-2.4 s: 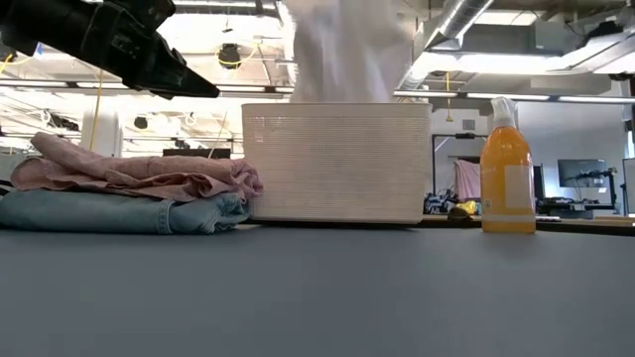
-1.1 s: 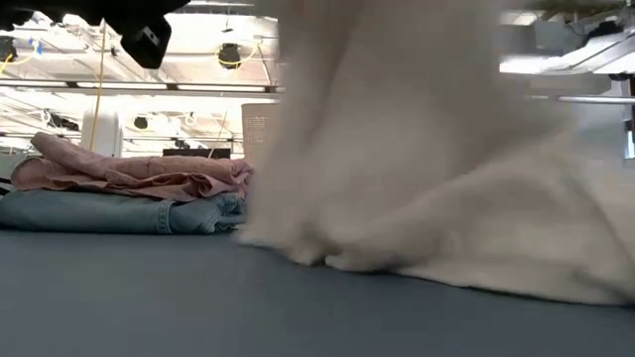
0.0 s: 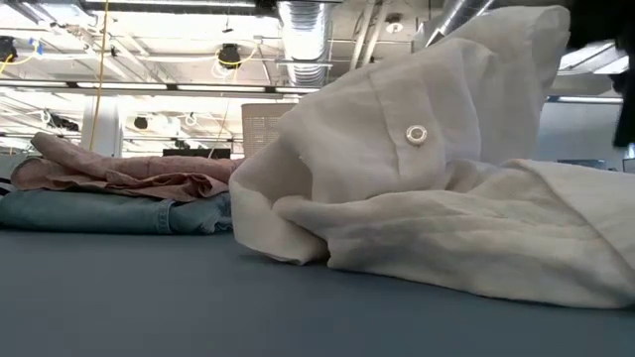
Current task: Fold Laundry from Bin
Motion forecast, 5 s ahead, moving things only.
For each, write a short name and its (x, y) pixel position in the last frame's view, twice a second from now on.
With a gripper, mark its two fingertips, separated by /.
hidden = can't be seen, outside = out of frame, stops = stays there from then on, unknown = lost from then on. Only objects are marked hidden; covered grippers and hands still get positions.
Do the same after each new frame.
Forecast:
white buttoned garment: (451, 188) (454, 194) (442, 192) (371, 157) (298, 171) (262, 196) (258, 201) (246, 205) (239, 212) (238, 211) (288, 175)
robot's left gripper: outside (518, 102)/(536, 95) (506, 264)/(518, 274) (355, 66)/(355, 66) (147, 122)/(147, 122) (111, 63)/(88, 38) outside outside outside outside outside
robot's right gripper: (618, 131)/(614, 146) (592, 226)/(599, 231) (630, 222)/(629, 223) outside outside (477, 90)/(438, 119) (467, 216)/(425, 209) (449, 259)/(430, 244) (410, 247)/(409, 246) (451, 210)/(450, 210) outside

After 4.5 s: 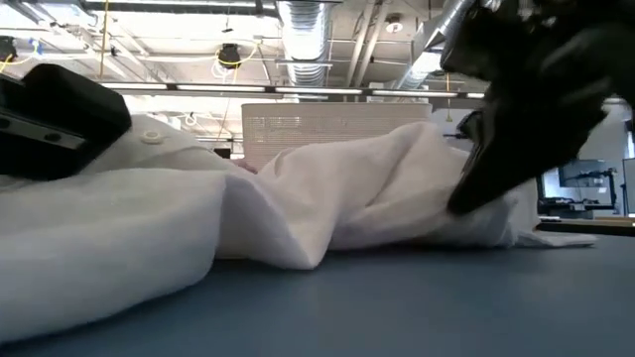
white buttoned garment: (238, 211) (288, 175) (314, 156) (288, 159) (248, 161) (232, 164) (230, 164) (228, 164) (240, 158) (287, 138) (317, 178)
robot's right gripper: (451, 210)/(450, 210) outside outside (416, 11)/(416, 12) (415, 95)/(418, 101) (470, 110)/(483, 130) (494, 124)/(484, 137) (477, 178)/(468, 173) (474, 150)/(473, 150) outside outside

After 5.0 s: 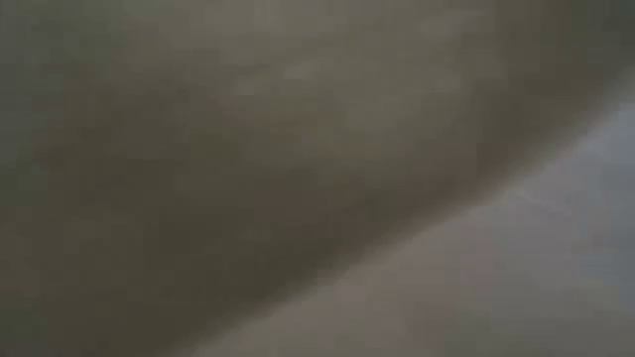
white buttoned garment: (317, 178) (317, 178) (317, 178) (317, 178) (317, 178) (317, 178) (317, 178) (317, 189) (317, 201) (317, 212) (317, 216)
robot's left gripper: outside outside outside outside outside outside (109, 14)/(109, 14) (147, 13)/(147, 13) (129, 37)/(129, 37) (121, 50)/(121, 50) (121, 52)/(123, 51)
robot's right gripper: outside (480, 22)/(480, 21) (479, 35)/(479, 34) (479, 35)/(478, 34) (479, 35)/(478, 34) (486, 32)/(485, 32) (505, 39)/(504, 39) (536, 118)/(536, 117) (528, 126)/(531, 122) (578, 77)/(572, 86) outside

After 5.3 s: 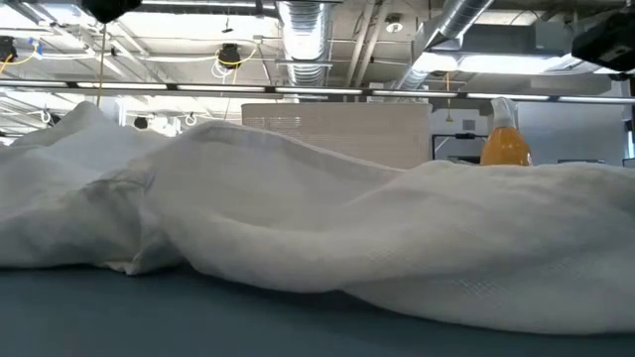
white buttoned garment: (317, 216) (317, 216) (317, 216) (318, 211) (319, 184) (321, 157) (322, 135) (322, 134) (321, 138) (314, 161) (298, 220)
robot's left gripper: (128, 6)/outside outside outside outside outside outside outside outside outside outside outside

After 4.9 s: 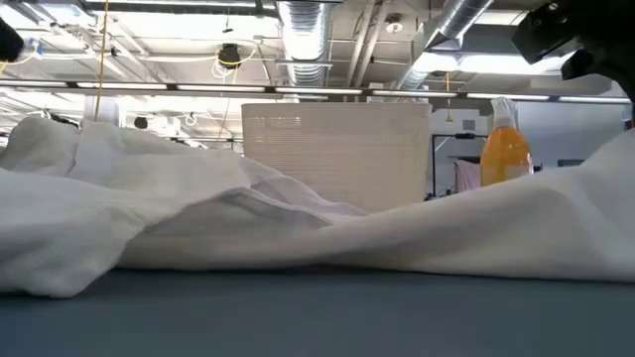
white buttoned garment: (298, 220) (298, 220) (298, 220) (298, 220) (298, 220) (306, 212) (316, 197) (313, 190) (292, 207) (281, 210) (278, 211)
robot's left gripper: outside outside outside outside outside outside outside outside outside (2, 144)/(2, 144) (3, 141)/(3, 141)
robot's right gripper: outside outside outside outside outside outside outside (601, 124)/(601, 124) (556, 176)/(556, 176) (572, 154)/(569, 151) outside

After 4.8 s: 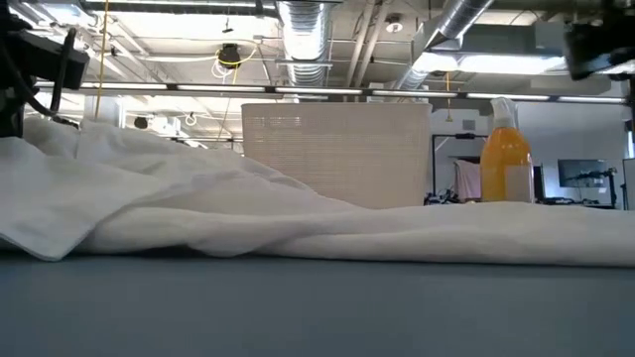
robot's left gripper: (7, 145)/(7, 145) (8, 140)/(8, 140) (23, 141)/(23, 141) (23, 155)/(23, 155) outside outside outside outside outside outside outside
robot's right gripper: outside outside outside outside outside outside outside/(632, 159) outside outside outside outside

